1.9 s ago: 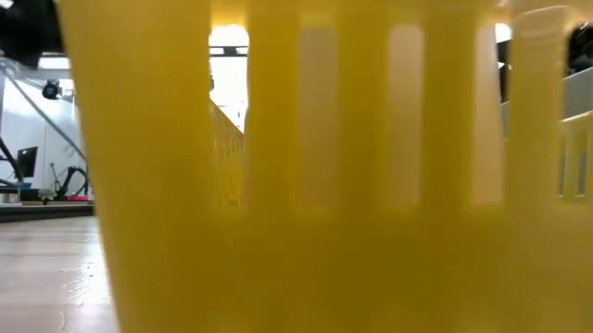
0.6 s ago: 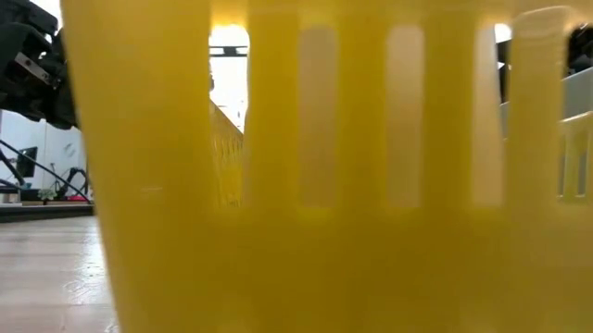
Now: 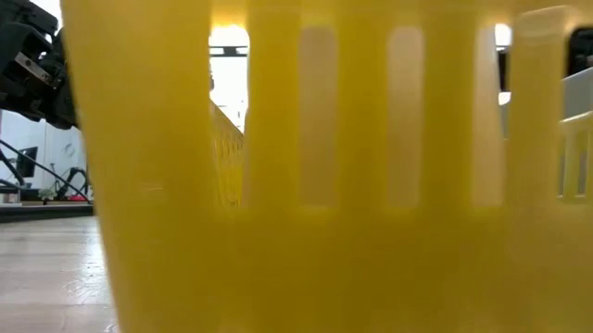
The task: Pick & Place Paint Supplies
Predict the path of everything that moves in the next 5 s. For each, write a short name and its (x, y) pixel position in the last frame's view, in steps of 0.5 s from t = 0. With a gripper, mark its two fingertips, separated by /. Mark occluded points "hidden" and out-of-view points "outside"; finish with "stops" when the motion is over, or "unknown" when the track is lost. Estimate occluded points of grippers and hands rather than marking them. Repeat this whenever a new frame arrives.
robot's right gripper: (466, 75)/(452, 77) (460, 61)/(448, 81) (456, 34)/(442, 54) (396, 39)/(379, 49) (360, 59)/(341, 67) (333, 52)/(320, 61) (320, 43)/(306, 64) (307, 32)/(298, 68) (307, 77)/(302, 105) (308, 97)/(302, 122) (307, 105)/(303, 121)

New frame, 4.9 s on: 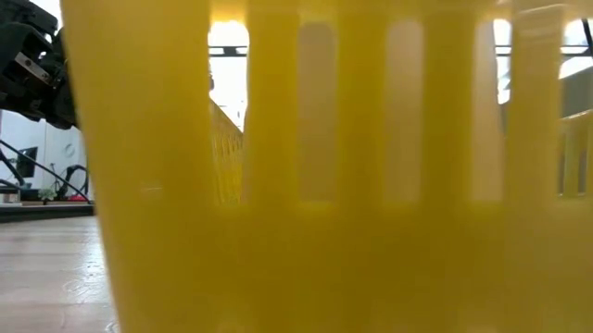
yellow slotted plastic basket: (341, 165) (341, 165) (341, 165) (341, 165) (341, 165) (342, 165) (344, 165) (351, 164) (362, 164) (376, 164) (384, 164)
robot's right gripper: (307, 104)/(303, 122) (306, 103)/(302, 120) (299, 95)/(296, 111) outside/(331, 16) outside outside outside outside outside outside/(423, 11) outside/(423, 11)

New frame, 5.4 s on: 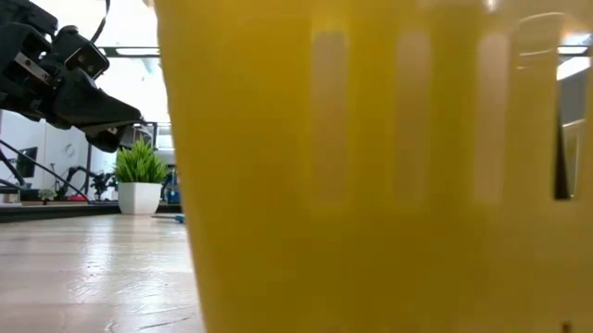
robot's right gripper: outside outside (316, 21)/(328, 46) (363, 99)/(377, 111) (395, 156)/(415, 161) (399, 202)/(421, 202) (410, 229)/(434, 227) (414, 234)/(427, 232) (421, 235)/(422, 235) (415, 217)/(416, 217) (428, 163)/(428, 163)

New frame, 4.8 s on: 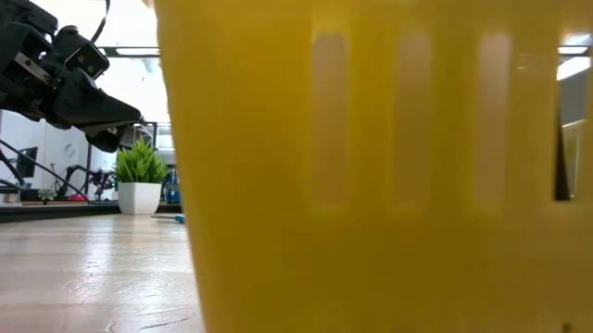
robot's right gripper: (413, 187)/(414, 188) (483, 113)/(483, 114) outside outside outside outside outside outside outside outside outside

